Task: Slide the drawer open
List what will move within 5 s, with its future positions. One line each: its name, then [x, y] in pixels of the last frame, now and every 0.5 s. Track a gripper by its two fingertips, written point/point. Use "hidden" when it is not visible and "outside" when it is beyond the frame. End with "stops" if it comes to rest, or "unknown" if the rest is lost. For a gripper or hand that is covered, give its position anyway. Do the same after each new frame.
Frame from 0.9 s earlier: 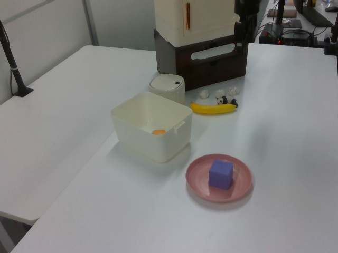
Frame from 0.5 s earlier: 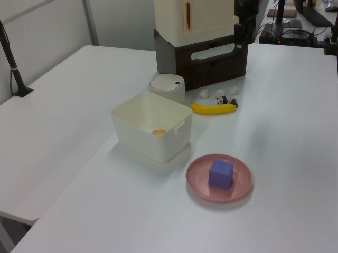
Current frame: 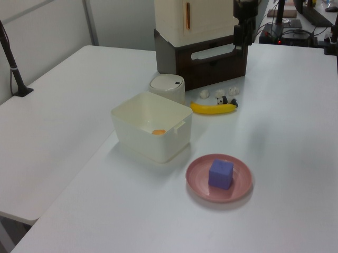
gripper: [248, 45]/[240, 54] [248, 46]/[240, 55] [240, 52]/[232, 62] [230, 71]/[224, 81] [224, 74]/[219, 84] [219, 46]/[220, 58] [213, 49]/[215, 63] [211, 52]/[213, 64] [211, 53]/[213, 61] [211, 56]/[212, 58] [212, 57]/[213, 59]

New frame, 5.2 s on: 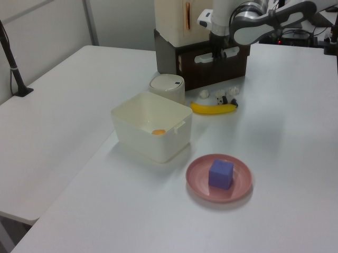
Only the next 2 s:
dark brown wooden drawer with white handle: [214, 54] [219, 57] [222, 61] stops
gripper: [214, 59]/[215, 61] [223, 64]/[224, 66] [229, 72]/[230, 74] [227, 68]/[234, 81] [237, 66]/[234, 81]

